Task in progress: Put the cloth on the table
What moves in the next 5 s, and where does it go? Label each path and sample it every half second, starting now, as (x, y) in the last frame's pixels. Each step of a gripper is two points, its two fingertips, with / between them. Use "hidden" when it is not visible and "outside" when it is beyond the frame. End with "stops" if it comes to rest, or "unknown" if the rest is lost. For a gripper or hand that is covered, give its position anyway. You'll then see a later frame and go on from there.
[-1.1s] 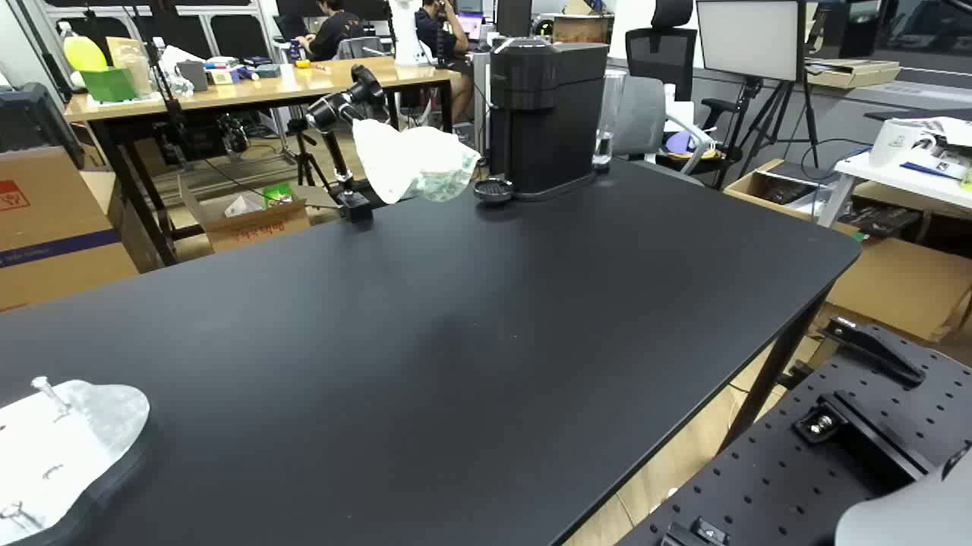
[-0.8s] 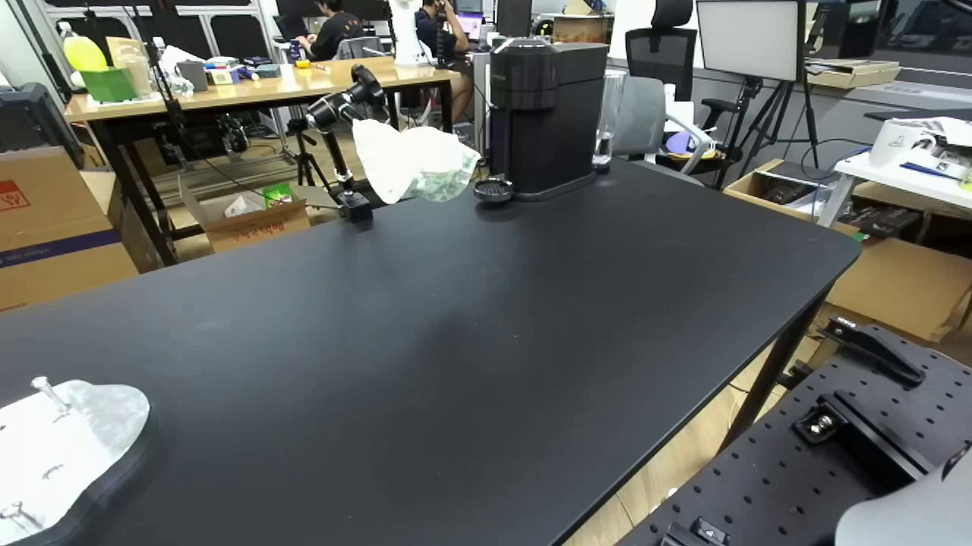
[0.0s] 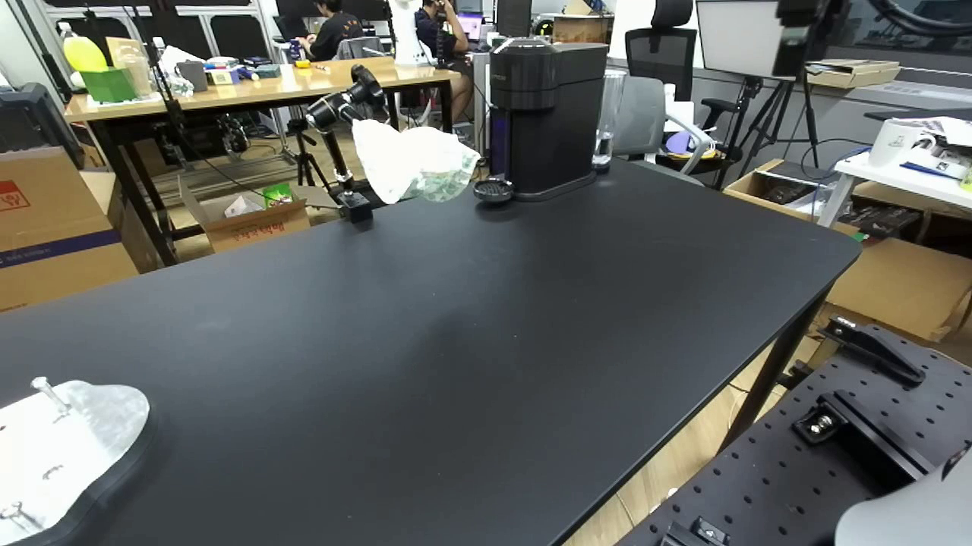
white cloth with green pattern: (415, 161) (415, 161) (415, 161) (415, 161) (419, 161) (431, 163) (442, 164) (480, 175) (519, 185) (555, 195) (561, 186)
black two-finger robot gripper: (784, 77)/(819, 56) (586, 142)/(635, 124) (479, 153)/(536, 137) (448, 158)/(501, 142) (448, 155)/(490, 142) (467, 156)/(492, 148) (486, 158)/(494, 153) (533, 173)/(541, 168) (580, 188)/(589, 183) (625, 202)/(634, 197) (630, 190)/(639, 186)

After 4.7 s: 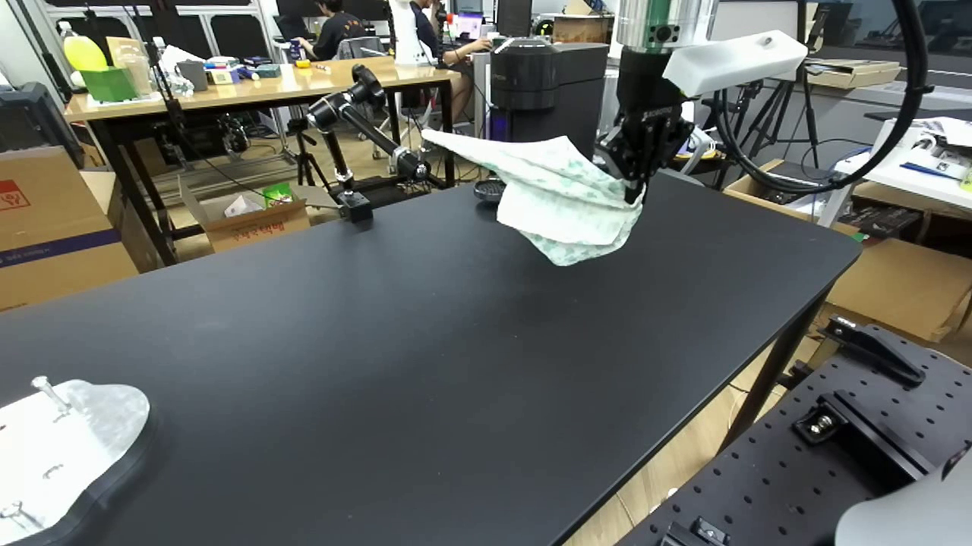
white cloth with green pattern: (560, 193) (560, 182) (533, 156) (499, 108) (462, 64) (410, 22) (434, 12) (499, 73) (539, 144) (566, 210) (592, 276)
black two-finger robot gripper: (629, 203)/(638, 199) (628, 181)/(637, 177) (588, 126)/(595, 121) outside outside outside outside (535, 29)/(542, 26) (548, 71)/(561, 67) (569, 134)/(589, 130) (589, 197)/(617, 193)

